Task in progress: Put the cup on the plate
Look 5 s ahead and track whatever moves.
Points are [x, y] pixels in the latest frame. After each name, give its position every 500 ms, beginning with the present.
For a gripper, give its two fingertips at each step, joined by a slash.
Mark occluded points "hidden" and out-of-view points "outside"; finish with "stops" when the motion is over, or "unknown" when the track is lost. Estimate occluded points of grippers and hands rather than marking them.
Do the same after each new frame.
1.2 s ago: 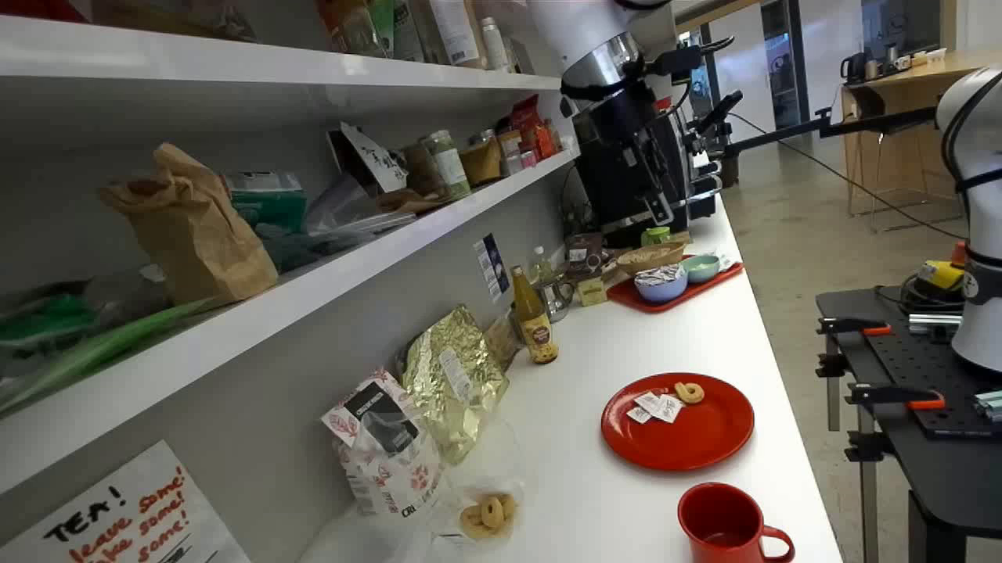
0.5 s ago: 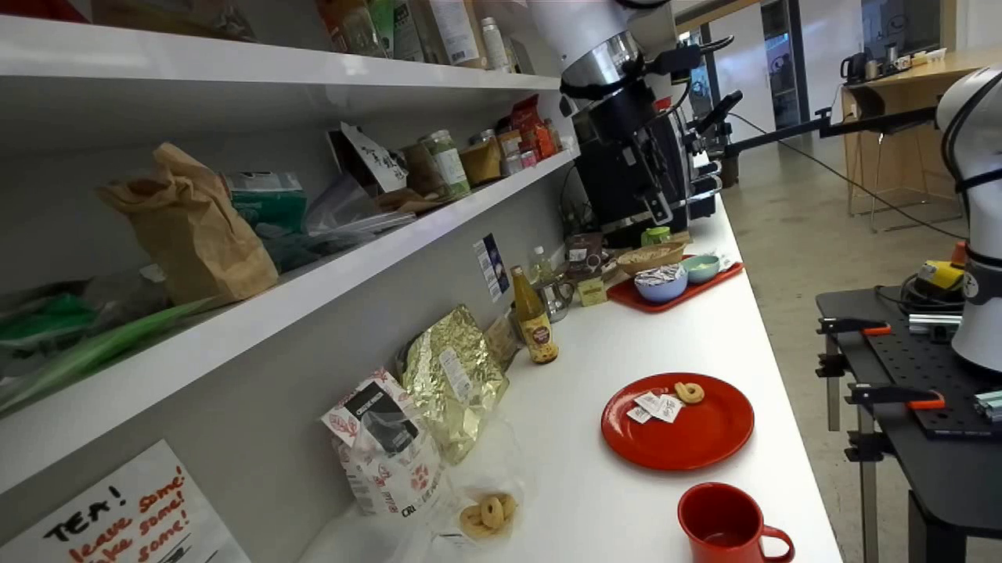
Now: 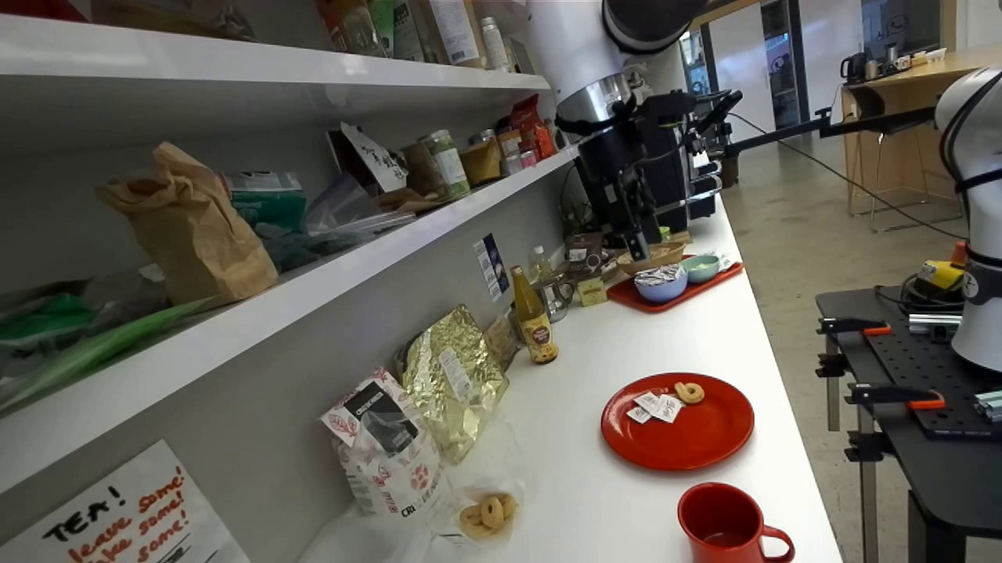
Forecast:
red mug: [730, 530] [730, 530] [730, 530] [730, 530] [730, 530] [730, 530] [730, 530] [725, 527] [713, 515] [686, 486] [649, 445]
gripper: [653, 240]/[642, 260] [686, 303]/[679, 330] [714, 352]/[713, 388] [726, 395]/[727, 444] [726, 420]/[729, 477] [698, 426]/[693, 482] [704, 443]/[700, 501] [707, 454]/[704, 498] [708, 469]/[707, 478] [686, 453]/[685, 459] [641, 404]/[638, 409]

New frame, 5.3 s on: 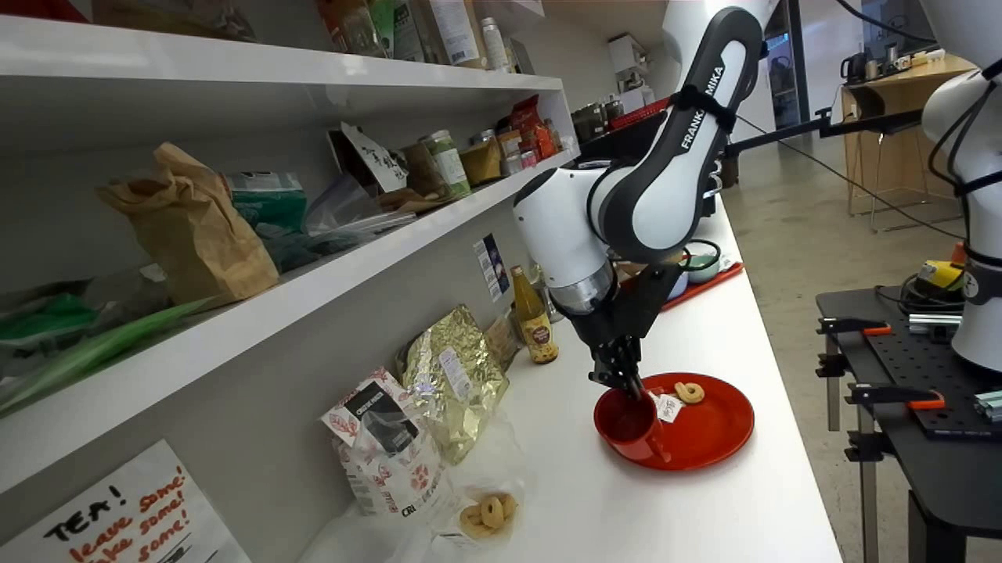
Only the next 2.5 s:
red mug: [629, 424] [651, 418] [669, 419] [680, 419] [687, 418] [689, 418]
gripper: [636, 392]/[634, 397] [657, 389]/[656, 392] [673, 385]/[672, 389] [689, 390]/[687, 395] [692, 386]/[686, 401] [677, 359]/[661, 392]

